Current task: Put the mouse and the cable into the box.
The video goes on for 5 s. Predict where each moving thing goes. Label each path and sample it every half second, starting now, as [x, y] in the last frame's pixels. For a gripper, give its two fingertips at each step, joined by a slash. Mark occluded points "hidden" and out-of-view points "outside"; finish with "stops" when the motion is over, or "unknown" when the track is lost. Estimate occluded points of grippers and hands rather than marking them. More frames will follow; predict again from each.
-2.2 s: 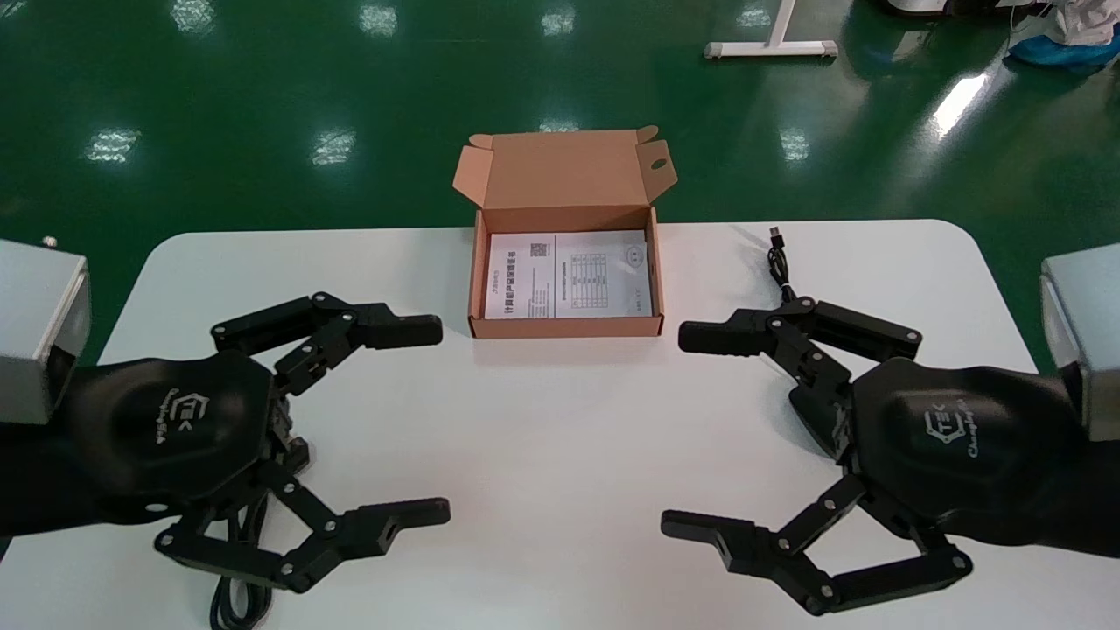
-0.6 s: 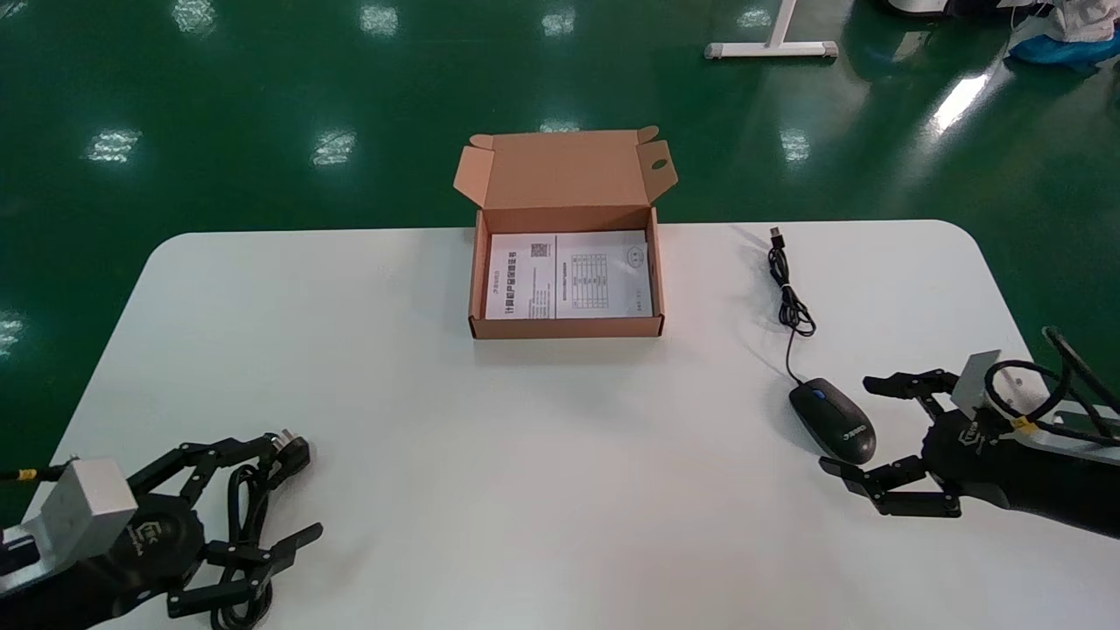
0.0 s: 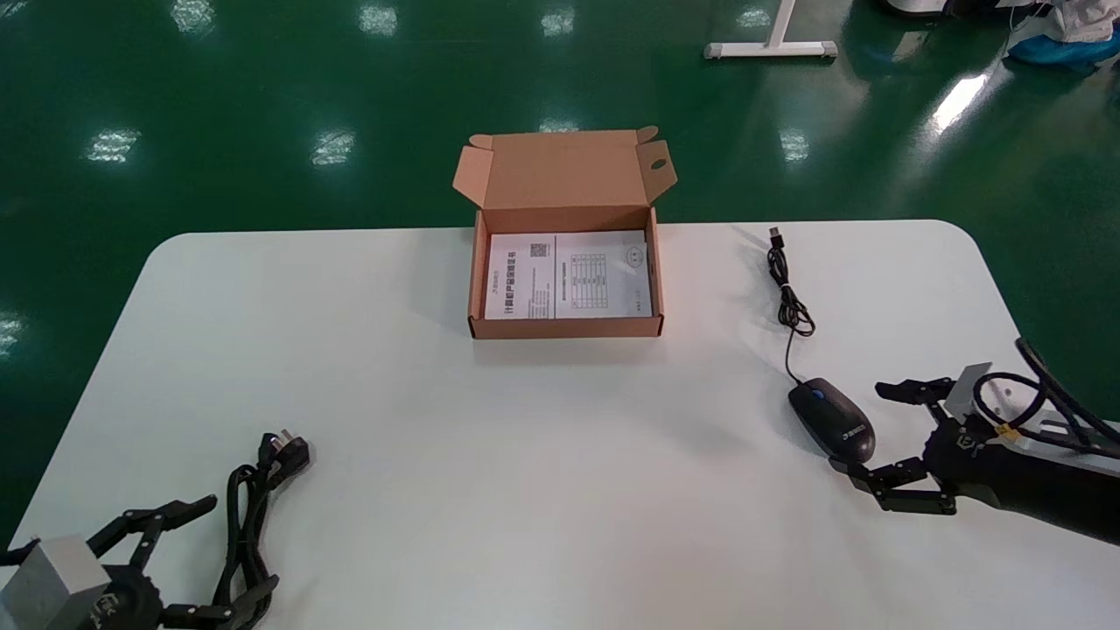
black wired mouse: [828, 409] [828, 409] [828, 409] [828, 409] [828, 409] [828, 409] [828, 409] [828, 407] [828, 402] [829, 365] [832, 281]
black power cable: [252, 530] [252, 530] [252, 530] [252, 530] [252, 530] [252, 530] [252, 530] [255, 530] [259, 530] [263, 500] [269, 424]
robot's left gripper: [260, 577]/[214, 512] [260, 599]/[210, 538] [266, 607]/[214, 550] [258, 617]/[203, 565] [256, 622]/[198, 573] [258, 622]/[201, 573] [277, 624]/[221, 576] [280, 626]/[224, 577] [278, 622]/[226, 577] [275, 610]/[240, 579] [261, 547]/[246, 536]
robot's right gripper: [840, 448]/[878, 393] [829, 445]/[867, 391] [817, 438]/[856, 387] [804, 437]/[843, 388] [817, 438]/[857, 391] [822, 441]/[862, 394] [825, 443]/[867, 397] [826, 443]/[867, 398] [825, 438]/[861, 399] [826, 428]/[850, 402] [828, 375]/[853, 351]

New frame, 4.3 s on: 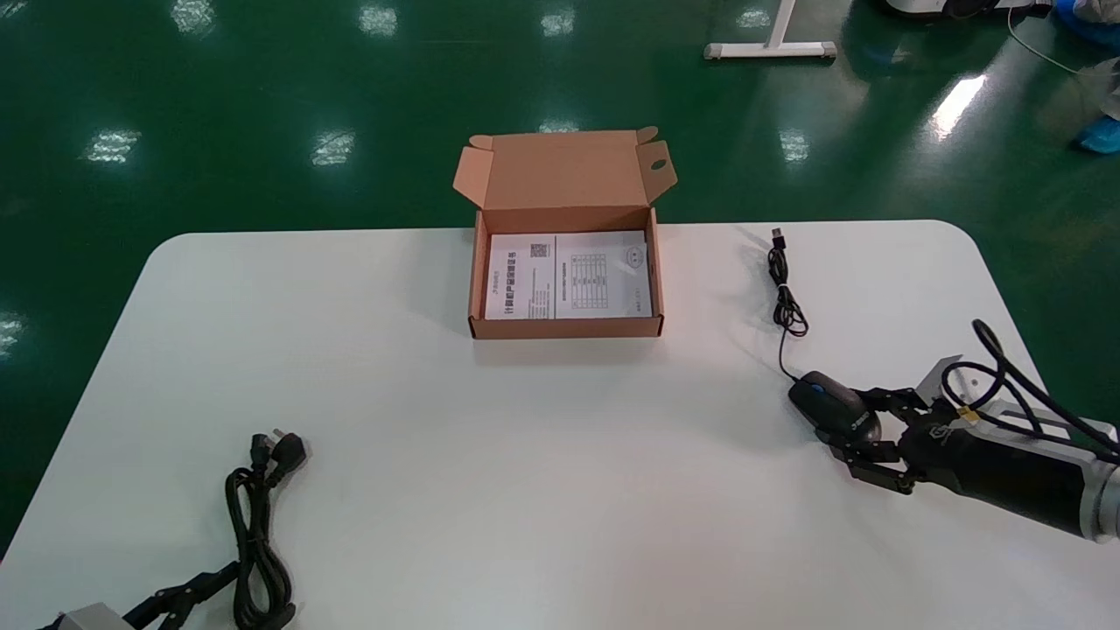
black wired mouse: [828, 399] [831, 314] [834, 230] [783, 100] [658, 190] [598, 270] [602, 263] [607, 256] [614, 263] [621, 267] [628, 266]
black power cable: [261, 530] [267, 454] [272, 379] [313, 276] [366, 175] [376, 158] [393, 180] [409, 201] [407, 219] [426, 223] [476, 206]
robot's left gripper: [277, 616]/[233, 578] [269, 586]/[247, 568] [250, 461]/[239, 454] [292, 329]/[282, 323] [342, 238]/[332, 231] [355, 225]/[345, 218] [369, 250]/[360, 242] [378, 258]/[369, 250] [374, 273]/[365, 265] [385, 282]/[376, 274] [447, 254]/[439, 247]
robot's right gripper: [825, 431]/[854, 401] [827, 411]/[849, 387] [830, 283]/[859, 259] [771, 141]/[803, 109] [675, 217]/[698, 182] [606, 286]/[625, 254] [600, 294]/[619, 264] [612, 280]/[633, 252] [614, 288]/[635, 260] [613, 291]/[639, 257] [638, 286]/[675, 240]

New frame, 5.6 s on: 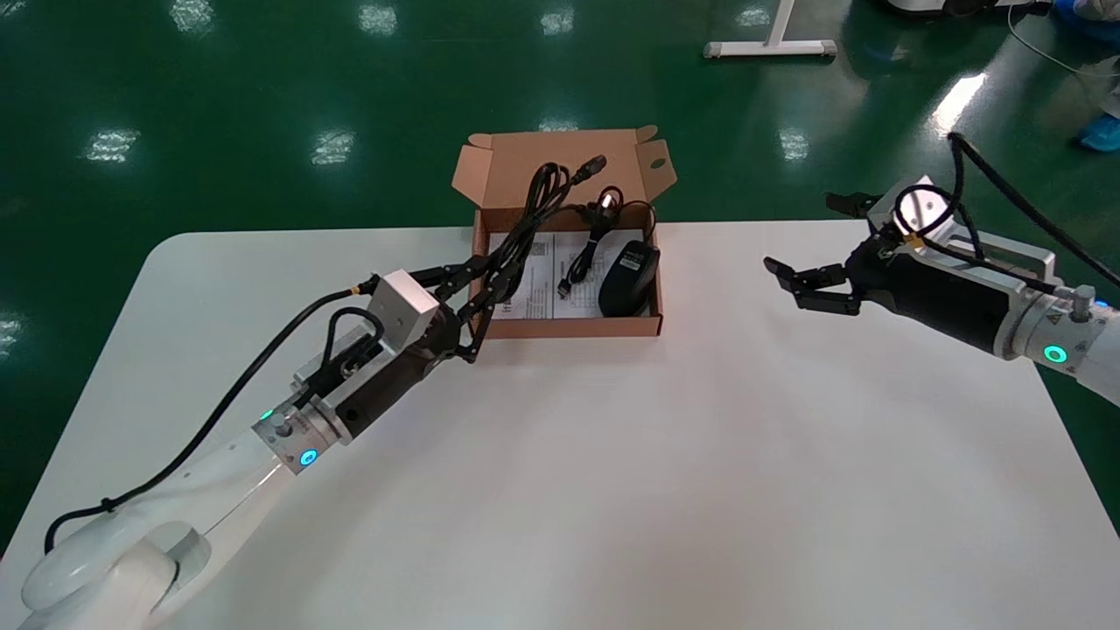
black power cable: [543, 222] [583, 233] [576, 248] [568, 256] [560, 263] stops
robot's left gripper: [514, 266]/[507, 259] [542, 272]/[537, 265] [538, 278]/[533, 270] [535, 281]/[530, 271] [532, 236]/[515, 214] [490, 176]/[443, 130] [456, 182]/[395, 106] [441, 247]/[393, 145] [437, 405]/[419, 275] [431, 525]/[431, 374] [431, 518]/[430, 369]
robot's right gripper: [773, 261]/[823, 213] [832, 274]/[887, 230] [856, 287]/[913, 247] [862, 293]/[920, 254] [877, 247]/[942, 213] [893, 184]/[961, 153] [872, 158]/[936, 112] [813, 193]/[865, 125] [733, 333]/[762, 229] [686, 510]/[694, 361] [688, 497]/[698, 352]

